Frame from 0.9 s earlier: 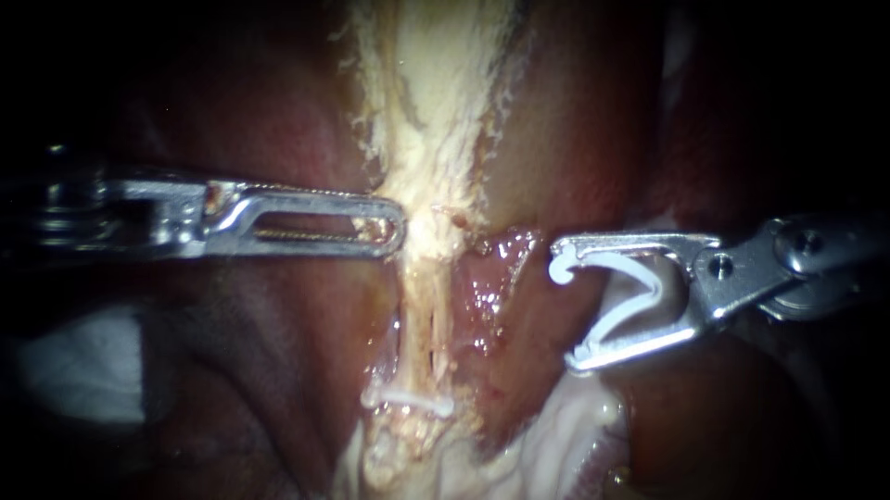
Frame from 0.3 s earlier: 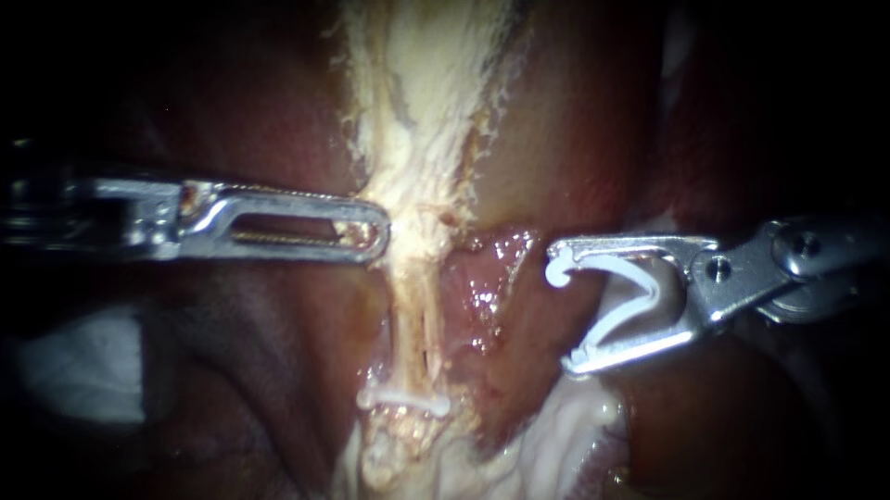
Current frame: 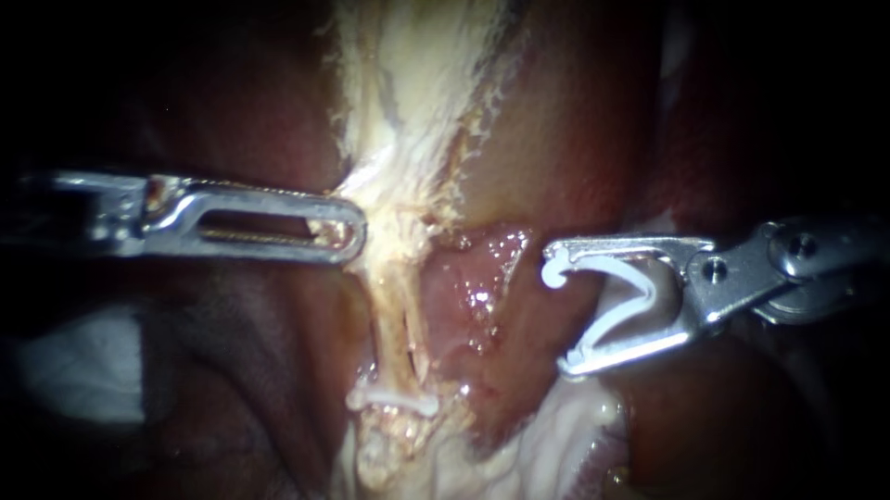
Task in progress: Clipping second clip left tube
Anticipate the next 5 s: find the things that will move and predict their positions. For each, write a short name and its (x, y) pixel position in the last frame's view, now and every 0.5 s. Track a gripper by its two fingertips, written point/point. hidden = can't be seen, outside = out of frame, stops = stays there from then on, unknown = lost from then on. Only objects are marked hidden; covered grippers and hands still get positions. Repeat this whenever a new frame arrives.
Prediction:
white surgical clip: (601, 304) (572, 319) (505, 353) (466, 361) (437, 367) (419, 371) (399, 374) (382, 388) (362, 397) (350, 398) (349, 403)
pale gallbladder with ducts: (413, 156) (395, 157) stops
translucent white surgical clip: (394, 400) (378, 399) (378, 399) (378, 399) (375, 398) (371, 397) (369, 395) (366, 400) (362, 402) (359, 401) (360, 413)
left gripper: (366, 233)/(360, 225) (335, 229)/(330, 221) (334, 229)/(328, 221) (334, 229)/(328, 221) (334, 230)/(328, 222) (334, 235)/(329, 226) stops
right gripper: (545, 250)/(559, 369) (517, 267)/(530, 386) (451, 306)/(464, 419) (413, 317)/(423, 422) (390, 324)/(400, 424) (377, 328)/(382, 424) (365, 331)/(359, 426) (340, 352)/(347, 447) (318, 367)/(331, 460) (308, 370)/(318, 459) (304, 392)/(307, 438)

